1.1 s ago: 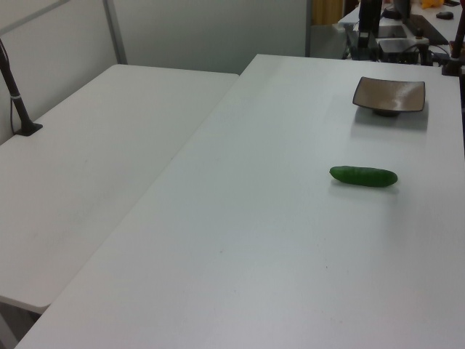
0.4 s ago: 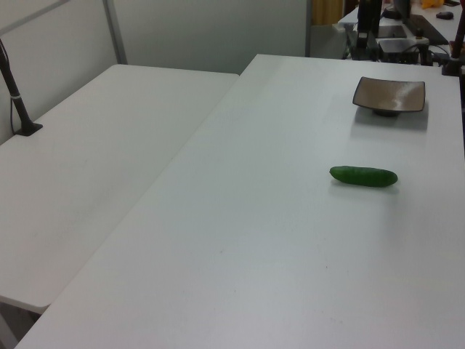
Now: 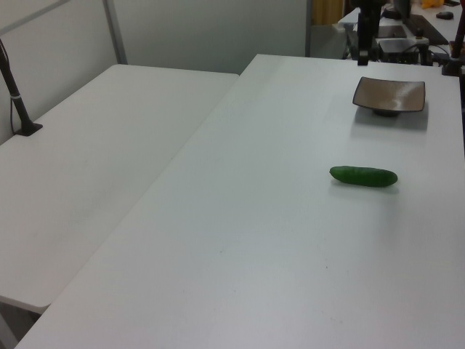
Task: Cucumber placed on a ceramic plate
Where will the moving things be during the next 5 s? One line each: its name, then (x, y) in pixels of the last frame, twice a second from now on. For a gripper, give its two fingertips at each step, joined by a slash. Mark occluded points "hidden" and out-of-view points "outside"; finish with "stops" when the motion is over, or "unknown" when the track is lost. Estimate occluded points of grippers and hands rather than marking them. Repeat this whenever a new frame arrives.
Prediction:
green cucumber: (363, 176) (363, 176) (363, 176) (363, 176) (363, 176) (363, 176) (363, 176) (362, 172) (357, 149) (351, 102) (354, 70)
gripper: (364, 51)/(363, 65) (367, 92)/(370, 108) (368, 132)/(373, 150) (365, 153)/(365, 172) (364, 159)/(362, 178) (363, 164)/(363, 183) (365, 173)/(364, 183) (364, 173)/(364, 182) (358, 152)/(357, 160) (353, 100)/(350, 106) (356, 70)/(354, 75)

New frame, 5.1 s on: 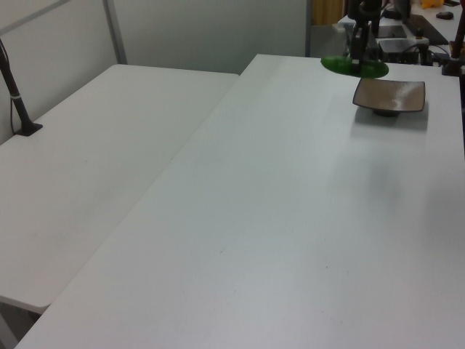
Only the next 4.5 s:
green cucumber: (355, 67) (371, 55) (371, 66) (373, 85) (375, 91) (380, 95) stops
gripper: (357, 69)/(355, 74) (373, 55)/(372, 59) (373, 67)/(372, 72) (375, 85)/(374, 90) (376, 90)/(375, 96) (378, 87)/(376, 96) (381, 69)/(379, 81) (389, 28)/(389, 38) (386, 17)/(381, 25) (379, 32)/(372, 41)

